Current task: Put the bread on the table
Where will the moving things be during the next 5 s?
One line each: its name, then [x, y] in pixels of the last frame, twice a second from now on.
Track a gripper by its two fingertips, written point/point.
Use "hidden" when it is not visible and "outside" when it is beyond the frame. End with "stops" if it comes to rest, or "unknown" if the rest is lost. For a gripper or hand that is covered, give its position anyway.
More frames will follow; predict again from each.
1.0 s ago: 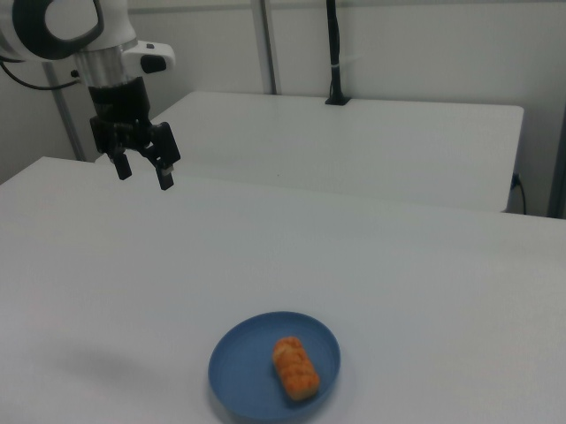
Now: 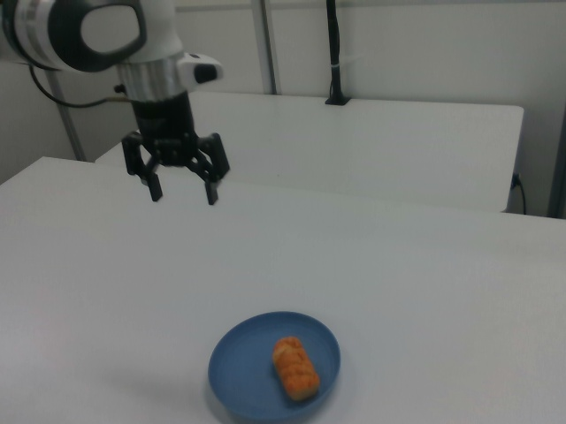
golden bread loaf: [296, 368] [296, 368] [296, 368] [296, 368] [296, 368] [296, 368] [265, 345] [205, 301] [145, 256] [76, 246] [35, 260]
gripper: [211, 202]/[160, 199] [263, 253]/[207, 253] [307, 311]/[250, 314] [329, 352]/[275, 360] [328, 371]/[277, 379] [314, 380]/[290, 384] [303, 363]/[287, 362] [256, 311]/[244, 309] [160, 262]/[150, 260] [81, 255]/[73, 253] [21, 270]/[12, 269]

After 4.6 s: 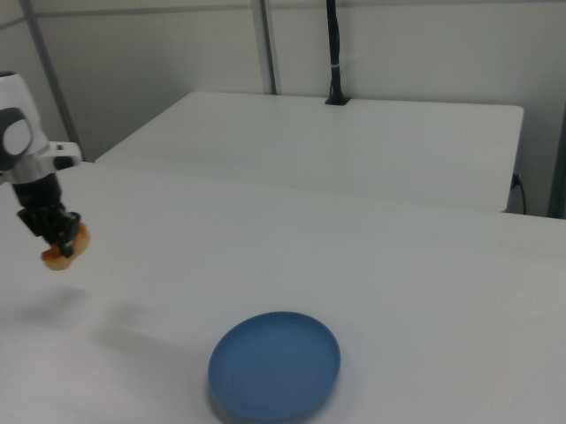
golden bread loaf: [66, 246] [30, 262] [0, 276] [1, 280] [1, 282] hidden hidden hidden hidden hidden hidden
gripper: [72, 256]/[63, 254] [17, 272]/[8, 270] outside outside outside outside outside outside outside [70, 205]/[34, 206] [147, 192]/[110, 187]

